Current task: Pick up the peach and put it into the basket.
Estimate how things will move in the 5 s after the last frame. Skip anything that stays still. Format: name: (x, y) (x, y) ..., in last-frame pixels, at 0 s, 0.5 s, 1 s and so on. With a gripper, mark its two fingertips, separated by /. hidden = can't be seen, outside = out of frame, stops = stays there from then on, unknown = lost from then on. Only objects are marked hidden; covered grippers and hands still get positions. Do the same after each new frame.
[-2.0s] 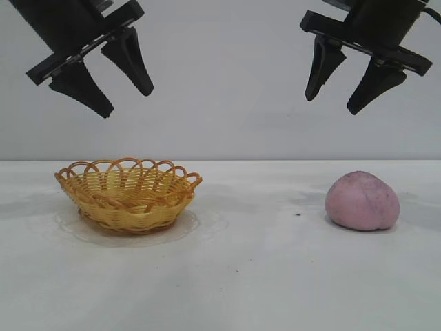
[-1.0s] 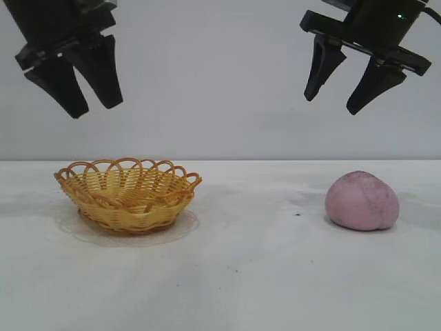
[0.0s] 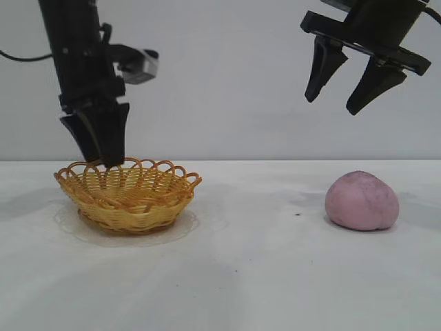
yellow wicker basket: (128, 195) (127, 191) (167, 111) (198, 124) (215, 179) (214, 192) (212, 195) stops
robot's left gripper: (103, 173)/(114, 173) (89, 190)/(91, 190) (111, 98)/(111, 98) (132, 125)/(132, 125) (149, 186)/(149, 186) (132, 205)/(165, 188) (74, 172)/(120, 159) (22, 111)/(57, 112) outside outside outside

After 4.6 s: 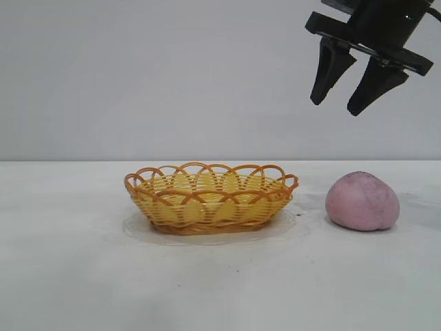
pink peach: (362, 202) (362, 202) (362, 202) (362, 202) (362, 202) (362, 202) (364, 202) (354, 168) (297, 107) (226, 140) (212, 179)
robot's right gripper: (312, 110)/(337, 119) (312, 111)/(337, 119) (312, 111)/(337, 120) (312, 112)/(337, 120) (341, 100)/(363, 107) (342, 133)/(368, 134) (347, 208)/(367, 208) (362, 163)/(362, 163) (288, 92)/(288, 92) (222, 139)/(222, 139) (208, 175)/(218, 175)

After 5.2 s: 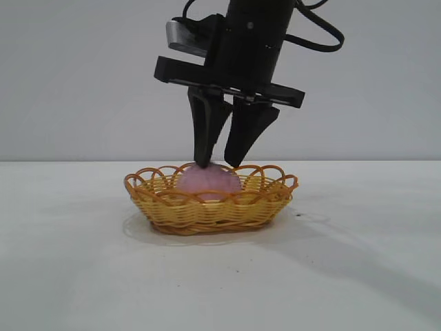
robot's right gripper: (201, 173)/(221, 175) (209, 128)/(230, 130) (302, 79)/(330, 80) (426, 84)/outside outside outside outside stops

